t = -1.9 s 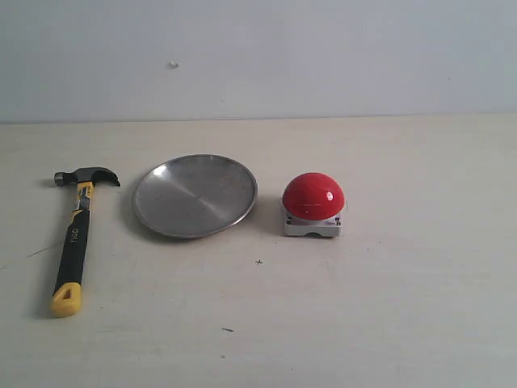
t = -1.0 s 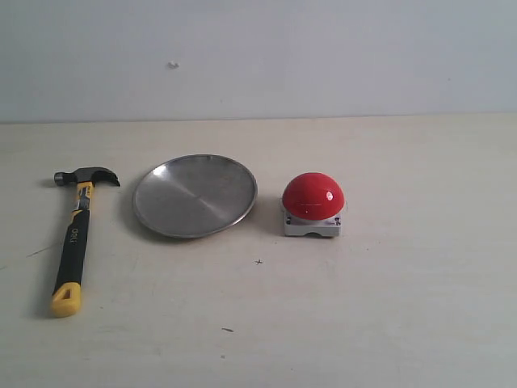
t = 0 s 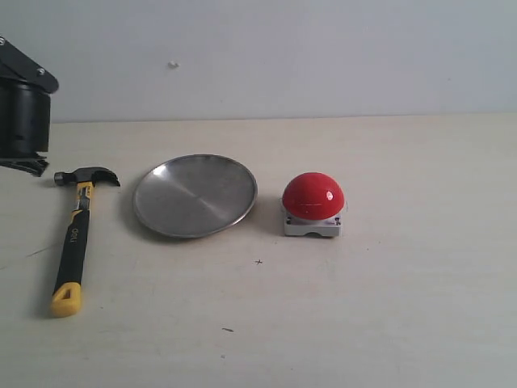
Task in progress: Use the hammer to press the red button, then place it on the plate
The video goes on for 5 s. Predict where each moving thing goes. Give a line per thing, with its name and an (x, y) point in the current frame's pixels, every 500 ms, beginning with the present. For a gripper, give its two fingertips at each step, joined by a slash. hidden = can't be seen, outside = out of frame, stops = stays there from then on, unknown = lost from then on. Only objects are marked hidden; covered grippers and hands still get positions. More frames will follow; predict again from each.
black and yellow claw hammer: (76, 238) (76, 238) (76, 238) (76, 238) (76, 238) (74, 238) (71, 238) (68, 236) (64, 216) (96, 194) (136, 171)
robot's left gripper: outside (185, 187)/(185, 187) (232, 244)/(233, 245) (138, 200)/(139, 200) (56, 176)/(88, 175) (68, 193)/(101, 190) (71, 210)/(104, 207) (83, 208)/(102, 207) (79, 174)/(99, 173) (180, 122)/(193, 117) (179, 90)/(191, 90)

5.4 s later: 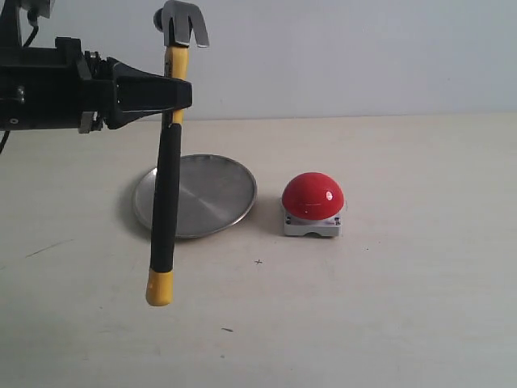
black and yellow claw hammer: (169, 152) (164, 142) (133, 128) (108, 121) (110, 120) (115, 119) (118, 125) (129, 127) (165, 115) (229, 130) (293, 144)
robot's left gripper: (184, 90)/(194, 90) (184, 85)/(194, 88) (120, 70)/(138, 66) (94, 72)/(114, 66) (105, 71)/(124, 64) (105, 71)/(124, 64) (106, 70)/(125, 63) (97, 67)/(145, 51) (78, 16)/(100, 11) outside outside
robot's right gripper: outside outside (450, 12)/(451, 13) (119, 196)/(157, 187) (92, 172)/(136, 154) (86, 160)/(122, 149) (98, 155)/(117, 152) (119, 162)/(137, 161) (164, 105)/(183, 105) (228, 80)/(250, 81) (277, 152)/(299, 150)

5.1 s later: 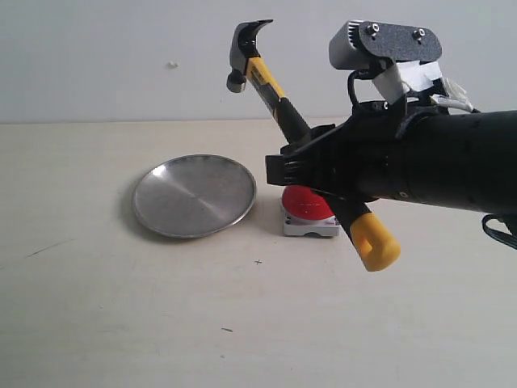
black and yellow claw hammer: (305, 147) (354, 171) (394, 207) (395, 219) (373, 212) (344, 209) (308, 186) (253, 172) (198, 159) (190, 169) (194, 186)
robot's right gripper: (279, 157)/(301, 155) (320, 169)/(343, 164) (382, 227)/(405, 223) (368, 253)/(390, 247) (341, 188)/(363, 184) (322, 250)/(343, 248) (276, 174)/(297, 175) (186, 133)/(206, 141) (161, 159)/(178, 166) (179, 171)/(194, 177) (180, 190)/(195, 196)

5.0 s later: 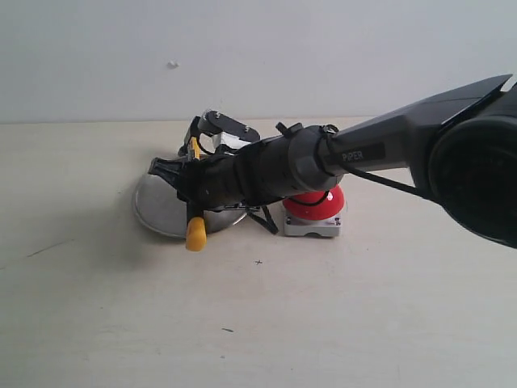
black and yellow claw hammer: (194, 186) (188, 192) (191, 200) stops
robot's right gripper: (180, 190)/(195, 196) (172, 198)/(188, 203) (181, 183)/(206, 188) (228, 159)/(235, 159) (269, 185)/(270, 185) (370, 241)/(370, 241) (354, 241)/(354, 241) (320, 319)/(320, 318) (473, 185)/(474, 185) outside outside

